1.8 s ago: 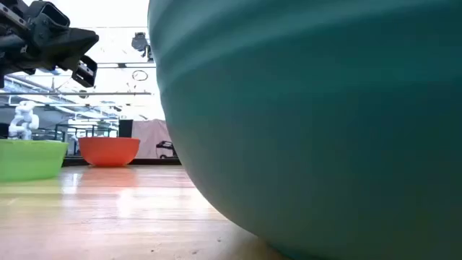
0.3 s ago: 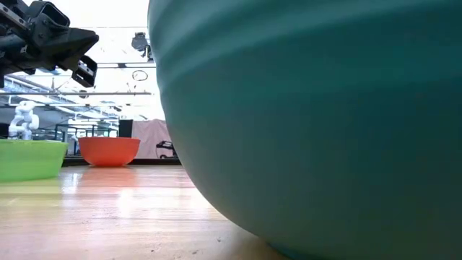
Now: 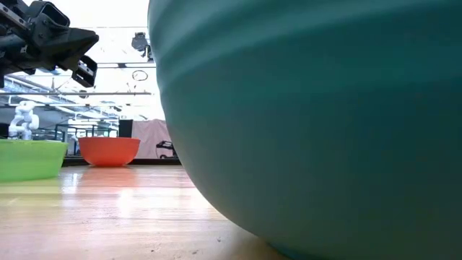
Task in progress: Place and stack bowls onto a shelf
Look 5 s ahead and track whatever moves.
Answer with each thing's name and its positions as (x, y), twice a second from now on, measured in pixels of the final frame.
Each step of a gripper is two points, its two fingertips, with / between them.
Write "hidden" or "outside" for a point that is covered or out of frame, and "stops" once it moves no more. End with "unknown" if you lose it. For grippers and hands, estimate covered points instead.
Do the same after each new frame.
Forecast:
robot's right gripper: (388, 39)/(388, 39) (389, 37)/(389, 37) (391, 19)/(391, 19) (363, 16)/(363, 16) (376, 31)/(376, 31) (371, 40)/(371, 43) (379, 70)/(377, 81) (395, 120)/(390, 126) (414, 146)/(406, 150) (414, 158)/(405, 161) (415, 173)/(410, 175)

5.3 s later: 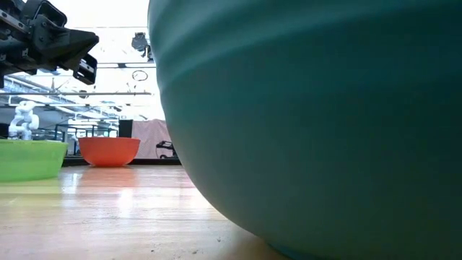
robot's left gripper: (96, 39)/(93, 37) (96, 39)/(93, 37) (96, 39)/(93, 37) (96, 39)/(93, 37) (96, 39)/(93, 37) (96, 39)/(93, 37) (95, 27)/(92, 24) (91, 7)/(88, 3) outside (106, 30)/(106, 29) (102, 60)/(104, 48)
robot's right gripper: (411, 174)/(411, 174) (356, 130)/(356, 130) (344, 114)/(344, 114) (371, 128)/(371, 128) (368, 134)/(368, 134) (367, 135)/(368, 134) (347, 131)/(351, 131) (318, 85)/(320, 87) (326, 18)/(327, 22) outside outside

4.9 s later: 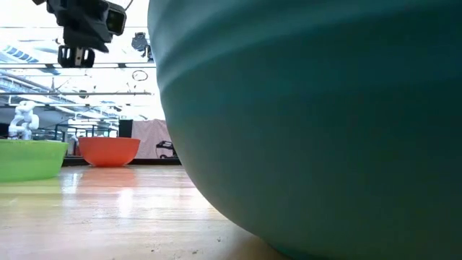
light green plastic bowl: (17, 160) (17, 160) (17, 160) (18, 160) (32, 159) (74, 154) hidden hidden hidden hidden hidden
robot's left gripper: (104, 54)/(106, 44) (82, 92)/(73, 83) (70, 130)/(59, 129) (67, 152)/(55, 154) (62, 164)/(58, 165) (91, 144)/(91, 144) (182, 69)/(182, 69) (199, 46)/(199, 46) (204, 34)/(204, 34) (205, 34)/(205, 34) (208, 33)/(208, 33)
robot's right gripper: outside outside outside outside outside outside outside (303, 8)/(302, 11) (263, 24)/(266, 26) (243, 28)/(246, 29) (243, 35)/(247, 36)

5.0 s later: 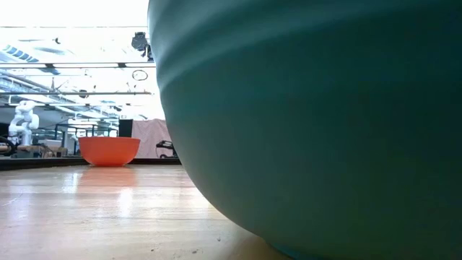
robot's left gripper: (208, 33)/(208, 33) (212, 29)/(212, 29) (213, 29)/(215, 28) (221, 24)/(228, 20) (216, 3)/outside (209, 3)/outside (209, 3)/outside (206, 10)/(213, 5) (202, 17)/(210, 12) stops
robot's right gripper: (243, 35)/(247, 36) (248, 35)/(252, 36) (251, 38)/(251, 38) (253, 38)/(253, 38) (291, 29)/(291, 29) (345, 52)/(345, 52) (360, 84)/(360, 84) (356, 112)/(356, 112) (357, 130)/(357, 130) (350, 126)/(355, 124) (342, 107)/(344, 106)

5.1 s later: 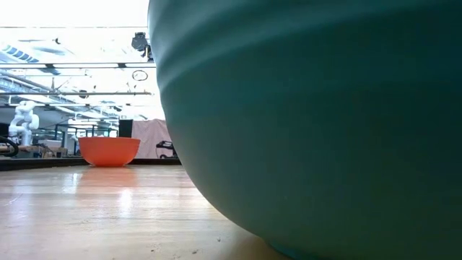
robot's left gripper: (202, 17)/(210, 13) (202, 17)/(210, 12) (200, 20)/(207, 16) (202, 49)/(207, 42) (222, 100)/(216, 97) (232, 141)/(221, 143) (236, 157)/(233, 158) (266, 97)/(266, 97) (289, 21)/(289, 21) (276, 24)/(276, 24) (279, 29)/(279, 29)
robot's right gripper: (342, 106)/(342, 106) (350, 134)/(350, 134) (334, 92)/(334, 92) (343, 38)/(343, 38) (349, 29)/(349, 29) (352, 34)/(352, 34) (352, 34)/(352, 34) (352, 33)/(352, 33) (361, 19)/(361, 19) outside (302, 4)/(303, 9)

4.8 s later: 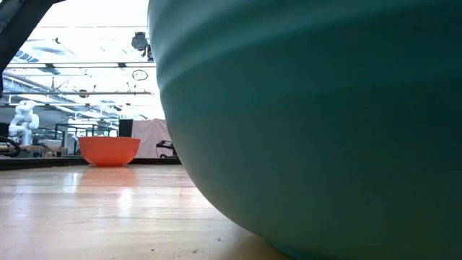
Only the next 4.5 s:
robot's left gripper: (280, 27)/(280, 27) (278, 30)/(278, 30) (278, 29)/(278, 29) (279, 28)/(280, 28) (282, 5)/(283, 9) outside outside outside outside outside
robot's right gripper: outside/(314, 2) (291, 9)/(293, 17) (283, 35)/(287, 40) (284, 46)/(284, 46) (287, 49)/(287, 49) (317, 63)/(317, 63) (343, 87)/(343, 87) (347, 114)/(347, 114) (347, 116)/(347, 116) (352, 125)/(352, 125)

